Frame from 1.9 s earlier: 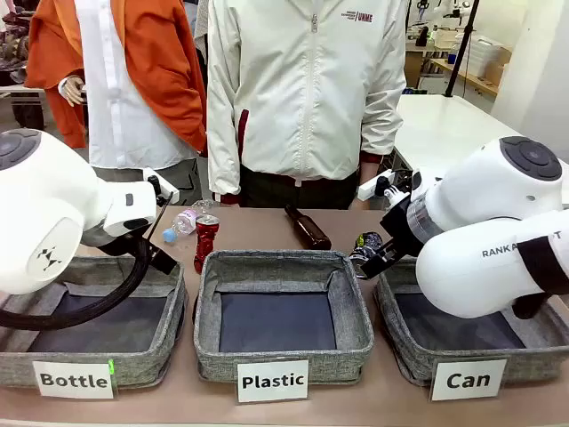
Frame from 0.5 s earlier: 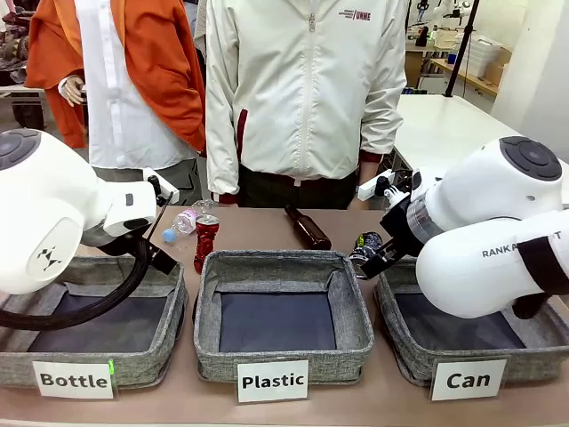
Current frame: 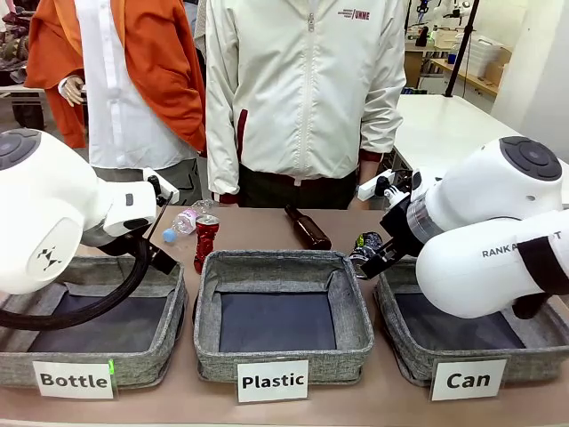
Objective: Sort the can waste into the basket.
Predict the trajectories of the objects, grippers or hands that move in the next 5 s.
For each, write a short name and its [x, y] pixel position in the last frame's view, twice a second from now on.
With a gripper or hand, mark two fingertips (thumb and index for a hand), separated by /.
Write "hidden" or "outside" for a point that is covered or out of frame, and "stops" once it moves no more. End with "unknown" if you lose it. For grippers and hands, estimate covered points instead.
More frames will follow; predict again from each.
brown glass bottle: hidden hidden [90, 205] [90, 205] [90, 205] [90, 205] [119, 188] [148, 171] [167, 159] [129, 234] [113, 302]
hand on the left: [235, 213]/[226, 224] [235, 213]/[226, 224] [233, 213]/[224, 224] [222, 213]/[213, 223] [187, 205]/[173, 209] [116, 188]/[88, 177] [142, 182]/[116, 175] [169, 177]/[143, 174] [188, 175]/[163, 174] [140, 208]/[123, 247] [137, 259]/[112, 280]
robot's left gripper: [169, 271]/[138, 250] [167, 269]/[137, 253] outside outside outside outside outside outside outside outside outside
robot's right gripper: [392, 250]/[362, 271] [398, 244]/[367, 257] [505, 203]/[487, 176] outside outside outside [488, 199]/[447, 176] [451, 205]/[406, 193] [418, 213]/[373, 201] [395, 235]/[353, 227] [385, 240]/[346, 233]

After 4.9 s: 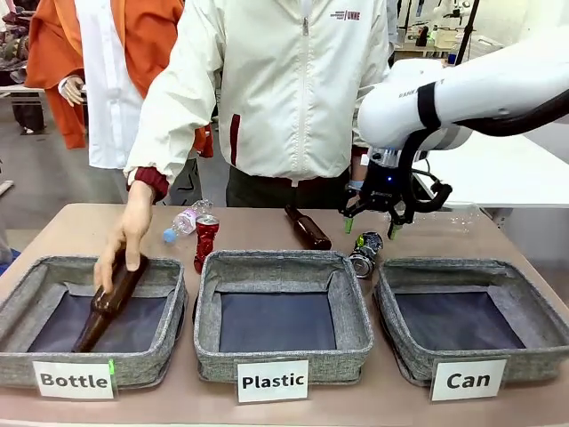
large clear plastic bottle: [433, 216] [433, 216] [433, 216] [433, 216] [433, 216] [433, 216] [429, 216] [409, 213] [390, 210] [360, 200] [321, 199]
crushed black Pepsi can: [365, 254] [368, 255] [371, 256] [369, 255] [365, 254] [370, 236] [382, 221] [427, 221] [472, 220] [499, 220] [493, 225]
hand on the left: [132, 269]/[107, 291] [153, 221]/[133, 236] [179, 176]/[166, 188] [197, 212]/[188, 222] [199, 216]/[190, 227] [206, 215]/[197, 225] [213, 213]/[204, 224] [218, 213]/[209, 223] [223, 212]/[215, 223] stops
hand on the right: [341, 208]/[349, 220] [333, 209]/[341, 221] [323, 210]/[331, 222] [312, 208]/[320, 220] [318, 211]/[326, 222] [330, 207]/[337, 217] [342, 203]/[349, 215] [353, 201]/[363, 221] [365, 199]/[377, 227] [362, 191]/[357, 218] [340, 191]/[303, 212]
robot's right gripper: [387, 239]/[347, 232] [378, 249]/[341, 242] [378, 258]/[342, 251] [373, 259]/[348, 254] [372, 259]/[353, 255] [365, 259]/[363, 259] [371, 226]/[371, 226] [454, 235]/[454, 235] [471, 240]/[471, 240] [471, 240]/[471, 240] [479, 242]/[473, 249]

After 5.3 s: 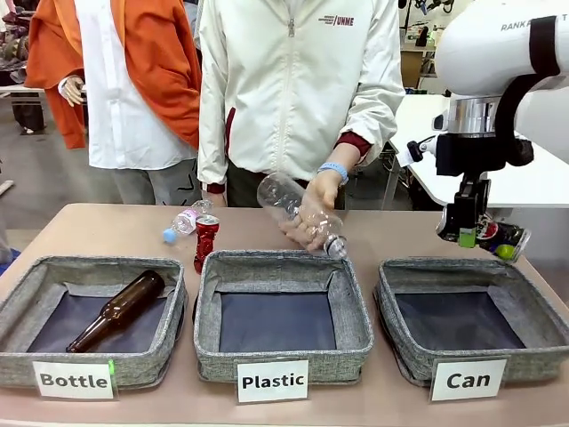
large clear plastic bottle: [300, 214] [288, 270] [277, 326] [280, 323] stops
crushed black Pepsi can: [484, 234] [454, 302] [437, 333] stops
hand on the left: [224, 208]/[216, 220] [223, 209]/[215, 220] [220, 210]/[212, 221] [211, 213]/[202, 224] [199, 215]/[190, 225] [197, 215]/[188, 226] [203, 214]/[194, 224] [220, 211]/[212, 222] [255, 198]/[246, 209] [239, 181]/[234, 193] [180, 242]/[158, 237]
hand on the right: [330, 206]/[284, 230] [331, 207]/[283, 229] [332, 196]/[288, 206] [328, 180]/[316, 188] [323, 207]/[329, 218] [318, 208]/[325, 219] [320, 208]/[327, 219] [330, 209]/[338, 221] [343, 213]/[351, 223] [346, 213]/[354, 224] [341, 212]/[349, 222]
robot's left gripper: outside outside outside outside outside outside outside [57, 240]/[43, 261] [51, 241]/[38, 262] [95, 222]/[87, 220] [125, 216]/[120, 215]
robot's right gripper: [473, 235]/[463, 246] [474, 234]/[463, 245] [472, 230]/[457, 232] [535, 212]/[532, 166] [526, 196]/[526, 138] [531, 201]/[530, 145] stops

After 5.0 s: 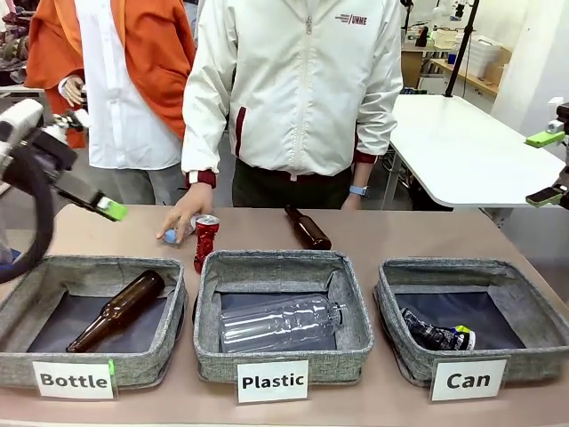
small plastic bottle with blue cap: [188, 221] [200, 215] [253, 182] [259, 187] [264, 252] [266, 291] [266, 295] stops
hand on the left: [180, 242]/[158, 237] [197, 234]/[179, 234] [250, 178]/[267, 201] [248, 187]/[256, 221] [239, 210]/[222, 247] [234, 214]/[211, 248] [232, 211]/[217, 232] [228, 209]/[219, 220] [217, 210]/[208, 221] [205, 211]/[196, 221] [209, 211]/[200, 222]
hand on the right: [341, 212]/[349, 222] [338, 211]/[346, 222] [338, 210]/[346, 222] [340, 210]/[347, 221] [341, 210]/[349, 221] [338, 210]/[345, 220] [331, 209]/[339, 220] [326, 209]/[334, 220] stops
robot's left gripper: [125, 216]/[120, 215] outside outside outside [70, 217]/[66, 218] [35, 205]/[32, 212] [68, 208]/[68, 206] [133, 223]/[136, 207] [149, 226]/[149, 208] [154, 220]/[152, 201] [175, 230]/[174, 210]

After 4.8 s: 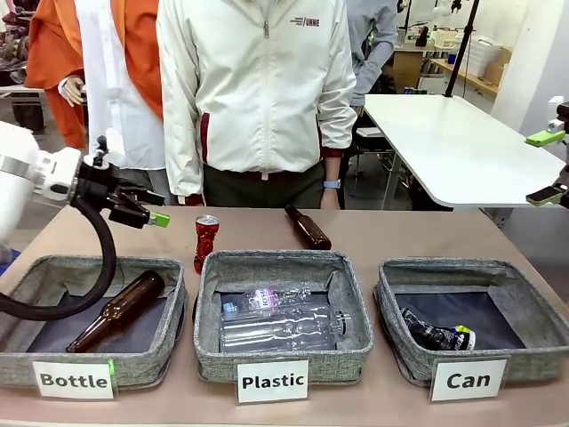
brown glass bottle: [309, 229] [309, 229] [309, 229] [309, 229] [306, 212] [303, 196] [299, 181] [293, 178] [271, 189] [175, 242] [146, 300]
crushed red can: [205, 244] [205, 244] [205, 244] [205, 244] [203, 240] [200, 236] [185, 226] [121, 201] [49, 214] [23, 197] hidden
hand on the left: [203, 211]/[194, 222] [219, 212]/[210, 222] [228, 211]/[219, 222] [226, 209]/[218, 221] [229, 208]/[220, 220] [232, 208]/[222, 219] [244, 198]/[236, 214] [288, 161]/[285, 196] [281, 176]/[270, 207] [200, 224]/[164, 238] [175, 277]/[140, 296]
hand on the right: [321, 208]/[328, 220] [328, 209]/[336, 220] [325, 193]/[329, 202] [296, 219]/[287, 226] [300, 204]/[288, 213] [304, 189]/[288, 201] [307, 176]/[288, 190] [305, 172]/[285, 189] [312, 180]/[291, 198] [337, 202]/[338, 212] [344, 205]/[349, 215]
robot's left gripper: [168, 223]/[165, 202] [185, 248]/[187, 226] [195, 258]/[198, 236] [203, 264]/[207, 242] [209, 265]/[214, 244] [220, 255]/[221, 251] [211, 241]/[212, 237] [145, 211]/[145, 211] [84, 243]/[84, 243] [76, 222]/[76, 222] outside

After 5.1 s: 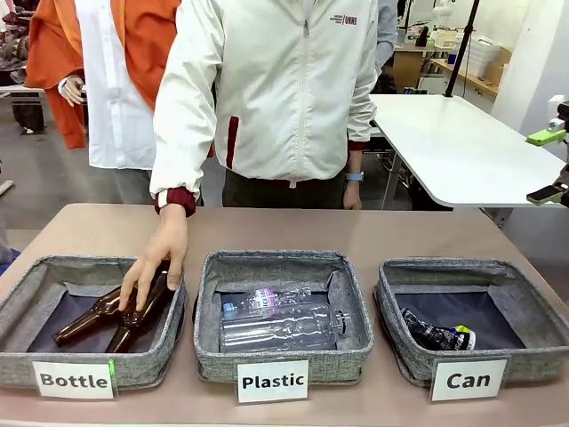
crushed black Pepsi can: [437, 332] [437, 332] [437, 332] [437, 332] [437, 332] [437, 332] [437, 332] [437, 332] [437, 332] [456, 335] [461, 319]
crushed red can: hidden hidden hidden [130, 179] [287, 209] [385, 240] [450, 260] [459, 264] [458, 262] [447, 327] [446, 335]
hand on the left: [172, 287]/[140, 309] [180, 265]/[154, 290] [193, 233]/[176, 251] [203, 208]/[194, 220] outside outside outside outside outside outside outside
hand on the right: [345, 205]/[349, 214] [341, 206]/[348, 216] [330, 207]/[336, 218] [320, 204]/[327, 215] [320, 183]/[325, 196] outside outside outside [373, 191]/[380, 205] outside outside
robot's left gripper: outside outside [11, 169]/[11, 169] [167, 180]/[167, 180] [322, 214]/[322, 214] [426, 281]/[426, 281] [480, 283]/[480, 283] [491, 296]/[481, 278] [486, 295]/[471, 266] [491, 294]/[475, 265] [485, 284]/[466, 252]
robot's right gripper: [532, 200]/[530, 144] [532, 200]/[530, 144] [532, 199]/[530, 144] [532, 199]/[530, 144] outside outside outside outside stops

